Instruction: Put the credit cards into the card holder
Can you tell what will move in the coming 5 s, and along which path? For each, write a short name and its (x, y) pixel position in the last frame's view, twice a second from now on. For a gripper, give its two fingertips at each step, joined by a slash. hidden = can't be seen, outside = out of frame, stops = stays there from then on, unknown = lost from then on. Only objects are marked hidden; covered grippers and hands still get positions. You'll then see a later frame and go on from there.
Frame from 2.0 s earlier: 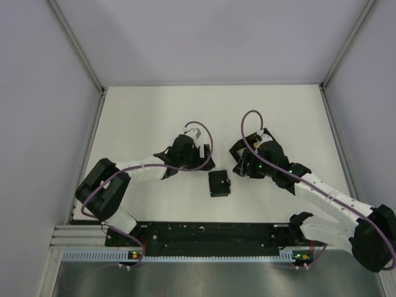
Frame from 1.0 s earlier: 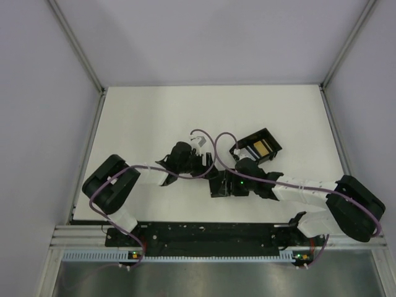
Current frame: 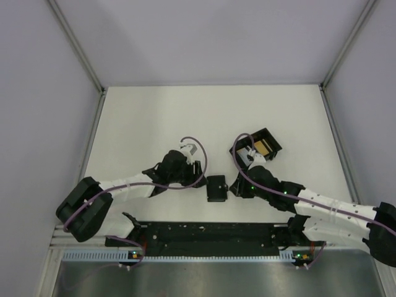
robot's left gripper: (199, 180)/(208, 182) (206, 190)/(208, 191) (213, 187)/(213, 187) (216, 188)/(216, 188) stops
robot's right gripper: (231, 188)/(235, 188) (229, 185)/(234, 185) (227, 187)/(231, 187) (228, 185)/(230, 185) (228, 183)/(229, 183) (228, 184)/(229, 184) (225, 184)/(226, 184) stops

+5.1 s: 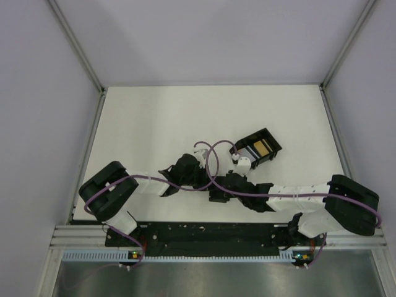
robot's left gripper: (217, 188)/(217, 188) (218, 188)/(218, 188) (218, 188)/(218, 188) (217, 188)/(218, 188) (214, 188)/(217, 188) (213, 187)/(216, 187) (209, 187)/(212, 186) (208, 183)/(213, 183) (211, 181)/(214, 182) (215, 186)/(216, 186) (216, 185)/(217, 185)
robot's right gripper: (224, 185)/(224, 185) (225, 186)/(225, 186) (229, 187)/(229, 187) (232, 199)/(237, 200) (222, 195)/(228, 197) (221, 190)/(227, 191) (220, 187)/(226, 186) (220, 185)/(230, 183) (227, 183)/(230, 182) (227, 182)/(228, 182) (226, 183)/(227, 183)

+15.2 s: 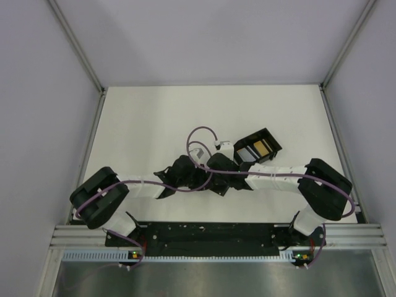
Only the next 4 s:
robot's left gripper: (211, 186)/(213, 186) (211, 186)/(212, 186) (211, 186)/(212, 186) (210, 185)/(214, 186) (208, 185)/(214, 185) (199, 186)/(208, 186) (204, 184)/(211, 184) (186, 174)/(204, 173) (159, 164)/(178, 159)
robot's right gripper: (218, 177)/(218, 177) (218, 179)/(219, 179) (223, 185)/(225, 185) (224, 182)/(231, 181) (220, 184)/(229, 183) (219, 185)/(228, 185) (214, 195)/(223, 194) (230, 172)/(249, 173) (260, 168)/(281, 175)

